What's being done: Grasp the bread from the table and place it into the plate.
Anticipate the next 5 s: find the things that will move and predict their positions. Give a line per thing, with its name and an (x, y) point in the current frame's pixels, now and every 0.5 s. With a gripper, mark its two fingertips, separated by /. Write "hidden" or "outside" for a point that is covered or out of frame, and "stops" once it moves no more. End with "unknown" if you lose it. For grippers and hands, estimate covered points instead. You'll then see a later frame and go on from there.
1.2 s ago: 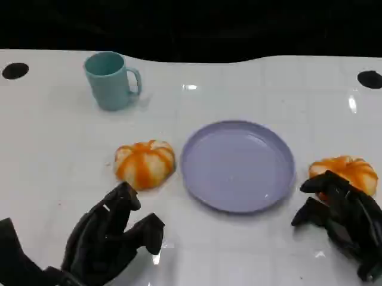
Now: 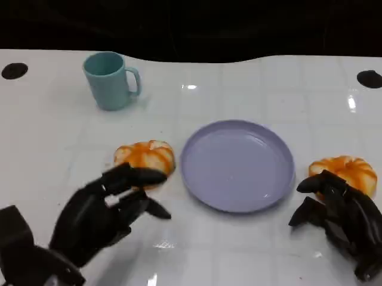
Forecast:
orange striped bread roll: (144, 164) (144, 164) (144, 164) (144, 164) (144, 164) (144, 164) (145, 164) (141, 161) (143, 132) (171, 122) (215, 134)
left gripper: (169, 217)/(165, 177) (166, 208)/(173, 148) (150, 209)/(172, 138) (152, 199)/(174, 127) (149, 193)/(169, 134) (143, 188)/(161, 145) (142, 184)/(161, 146) (139, 178)/(153, 145) (140, 153)/(152, 117) (165, 145)/(182, 108) (204, 157)/(228, 121)

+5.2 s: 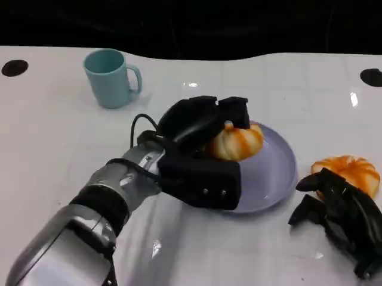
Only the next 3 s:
orange striped bread roll: (233, 139) (230, 153) (232, 169) stops
left gripper: (219, 162)/(246, 127) (217, 173)/(247, 139) (213, 173)/(245, 117) (208, 160)/(244, 104) (195, 154)/(220, 100) (187, 154)/(188, 113) (168, 199)/(150, 158)

